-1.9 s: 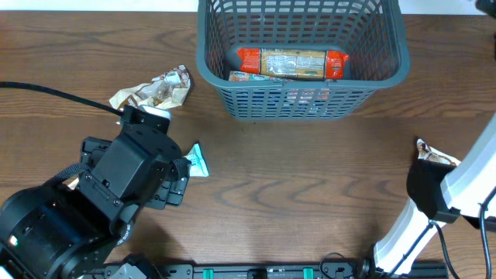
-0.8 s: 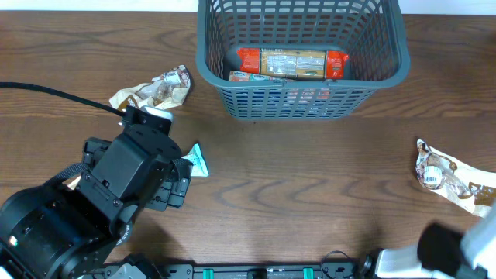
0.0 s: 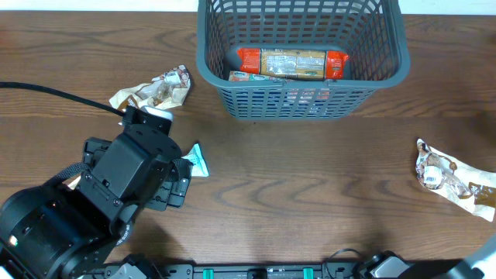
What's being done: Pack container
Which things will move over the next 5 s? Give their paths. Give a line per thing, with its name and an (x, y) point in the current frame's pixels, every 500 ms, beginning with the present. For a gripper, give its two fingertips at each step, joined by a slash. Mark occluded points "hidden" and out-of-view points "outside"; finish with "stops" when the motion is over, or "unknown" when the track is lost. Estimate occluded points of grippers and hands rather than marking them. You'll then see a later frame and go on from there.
cream and brown snack pouch: (456, 177) (456, 177) (456, 177) (456, 177) (454, 176) (452, 174) (450, 174) hidden hidden (366, 20) (350, 36)
robot's right gripper: outside outside/(486, 192) (480, 175)/(466, 207) (467, 170)/(460, 204) (451, 162)/(449, 196) (446, 170)/(446, 201) (445, 181)/(445, 182) outside outside outside (358, 25)/(359, 25)

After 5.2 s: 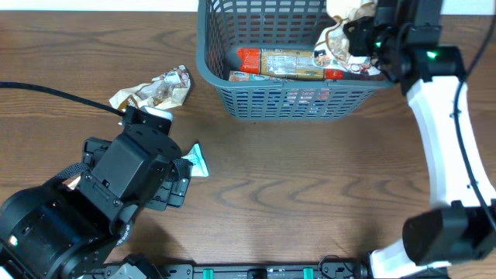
cream and brown snack pouch: (346, 38) (327, 43) (322, 50) stops
robot's left gripper: (122, 146)/(179, 163) (122, 146)/(179, 163) (122, 146)/(179, 163) (122, 146)/(179, 163) (124, 147)/(180, 164) (145, 146)/(199, 165) (66, 126)/(110, 87) (83, 105)/(120, 78) (113, 90)/(154, 97) (115, 92)/(152, 101) (118, 88)/(152, 100)
robot's right gripper: (352, 29)/(353, 29) (333, 46)/(337, 46) (327, 54)/(341, 54) outside outside outside outside outside stops

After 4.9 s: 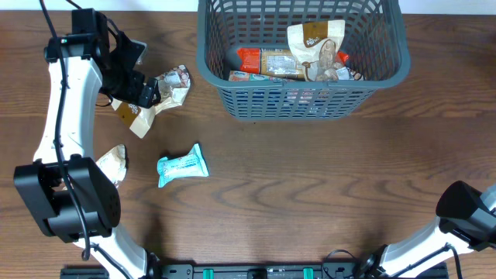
cream and brown snack pouch: (150, 99) (150, 99) (150, 99) (152, 104) (153, 104) (145, 94) (172, 47) (275, 42) (283, 39) (271, 43) (267, 59)
robot's left gripper: (118, 85)/(153, 97) (127, 101)/(159, 112) (140, 88)/(168, 106) (147, 98)/(171, 116) (157, 102)/(159, 104) (150, 96)/(152, 97) (156, 30)/(158, 31) (284, 28)/(286, 29) (273, 18)/(274, 19) (258, 35)/(259, 36) (251, 34)/(268, 48)

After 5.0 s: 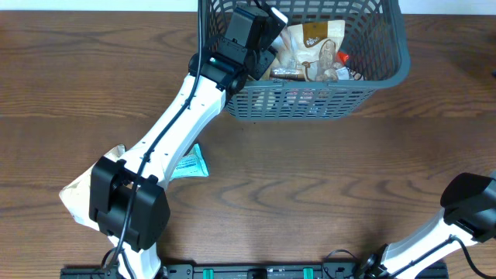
robot's left gripper: (251, 34)/(268, 48) (246, 24)/(268, 41) outside/(231, 21) (163, 84)/(208, 120) (129, 120)/(177, 107) (172, 168)/(182, 127) (184, 182)/(187, 144) (179, 166)/(187, 129) (178, 180)/(181, 144) (178, 185)/(181, 150) (179, 187)/(182, 152)

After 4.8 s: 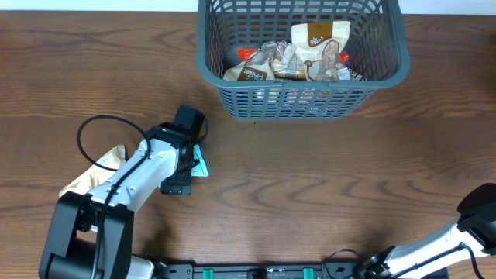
small teal packet: (184, 167) (184, 167) (184, 164) (169, 145) (162, 83) (224, 25) (259, 27) (250, 44) (240, 56) (231, 68) (229, 71)
robot's left gripper: (178, 186)/(182, 151) (179, 187)/(182, 153) (180, 170)/(180, 169) (165, 162)/(166, 161) (138, 77)/(139, 75) outside (250, 4)/(256, 3) (254, 40)/(262, 40) (247, 40)/(270, 42) outside (89, 61)/(156, 57)

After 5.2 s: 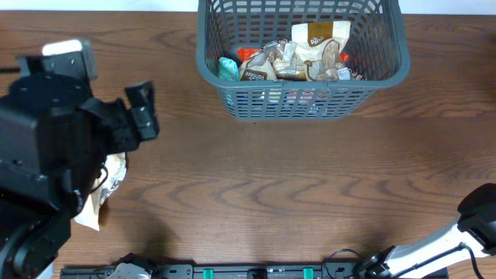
pale cream pouch: (95, 187) (95, 187) (95, 187) (95, 187) (95, 187) (95, 187) (95, 186) (96, 182) (101, 161) (124, 104) (164, 35)
robot's left gripper: (74, 106)/(138, 93) (37, 163)/(54, 105) (81, 197)/(61, 153) (96, 208)/(77, 173) (98, 178)/(82, 147) (110, 186)/(89, 162) (99, 200)/(74, 180) (99, 196)/(85, 183) (92, 161)/(91, 159) (88, 76)/(89, 74) outside

